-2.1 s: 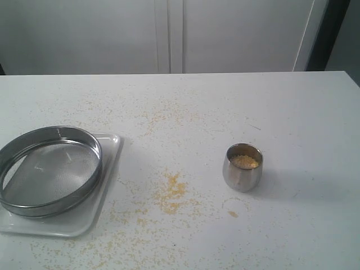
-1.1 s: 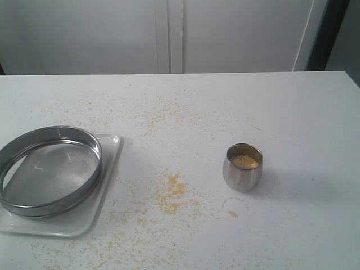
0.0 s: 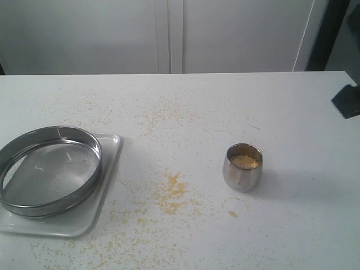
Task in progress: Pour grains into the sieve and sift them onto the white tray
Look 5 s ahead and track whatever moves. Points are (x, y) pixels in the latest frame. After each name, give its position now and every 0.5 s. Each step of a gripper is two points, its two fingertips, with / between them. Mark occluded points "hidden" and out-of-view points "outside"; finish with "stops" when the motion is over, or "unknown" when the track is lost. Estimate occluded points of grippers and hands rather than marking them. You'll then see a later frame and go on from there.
small steel cup: (243, 168) (243, 168) (243, 168) (243, 168) (243, 168) (243, 168) (242, 166) (242, 164) (236, 150) (224, 140) (184, 128)
robot's right gripper: (349, 15)/(349, 15) (261, 79)/(302, 66) (232, 115)/(277, 97) (220, 143)/(260, 125) (218, 159)/(255, 140) (216, 164)/(252, 145) (215, 173)/(250, 153) (220, 169)/(245, 155) (214, 163)/(239, 143) (200, 157)/(223, 130) (162, 154)/(185, 123)

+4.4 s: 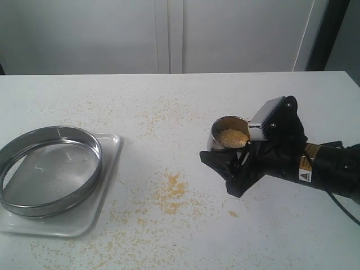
small steel cup: (229, 141) (190, 130) (141, 123) (91, 121) (65, 118) (59, 117) (56, 117) (57, 119) (57, 120) (56, 121) (55, 123)
robot's right gripper: (202, 155)/(225, 129) (168, 155)/(191, 125) (124, 140)/(150, 108) (75, 146)/(103, 111) (45, 142)/(71, 106) (40, 135)/(60, 97) (44, 139)/(56, 100) (43, 144)/(48, 104) (49, 144)/(48, 104) (53, 147)/(44, 109) (56, 138)/(40, 102)

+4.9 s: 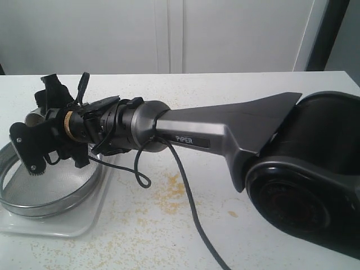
small steel cup: (53, 121) (58, 126) (61, 128) (63, 127) (65, 124) (63, 124) stops
robot's right gripper: (53, 139)/(40, 102) (58, 139)/(41, 104) (65, 146)/(48, 113) (70, 142)/(53, 110) (71, 139)/(55, 107) (69, 140)/(52, 108) (66, 142)/(48, 110) (67, 142)/(47, 110) (68, 142)/(46, 111) (68, 141)/(46, 111) (71, 139)/(48, 109)

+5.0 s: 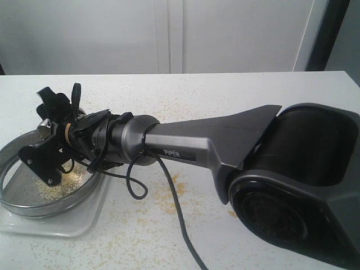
small steel cup: (62, 125) (64, 123) (67, 121) (67, 121) (66, 121) (60, 125) (53, 129) (46, 133) (39, 137) (39, 136) (44, 131)
robot's right gripper: (71, 139)/(48, 109) (73, 137)/(50, 108) (76, 135)/(53, 106) (76, 135)/(53, 106) (76, 134)/(52, 106) (70, 138)/(44, 111) (66, 140)/(38, 114) (55, 147)/(26, 121) (51, 149)/(20, 124) (49, 149)/(16, 124) (59, 139)/(22, 120)

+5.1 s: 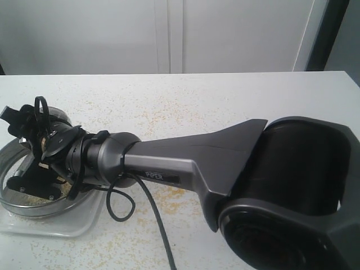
small steel cup: (45, 130) (50, 126) (53, 122) (56, 119) (61, 111) (73, 105) (111, 106) (187, 114) (256, 125) (264, 138) (261, 138)
robot's right gripper: (60, 138)/(22, 119) (66, 130)/(27, 115) (69, 127)/(32, 109) (67, 128)/(39, 100) (63, 119)/(64, 79) (46, 117)/(71, 81) (82, 118)/(114, 89) (162, 134)/(190, 110) (233, 132)/(266, 118) (243, 139)/(277, 131) (244, 147)/(277, 140)

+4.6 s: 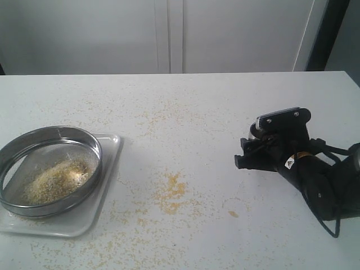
small steel cup: (266, 141) (260, 137) (253, 133) (249, 138) (246, 141) stops
robot's right gripper: (244, 142)/(277, 135) (244, 146)/(277, 138) (234, 135)/(266, 125) (228, 139)/(258, 128) (225, 144)/(254, 133) (221, 148)/(255, 136) (223, 133)/(258, 121) (241, 110)/(262, 103) (275, 131)/(275, 131) (324, 139)/(324, 139) (342, 121)/(342, 121)

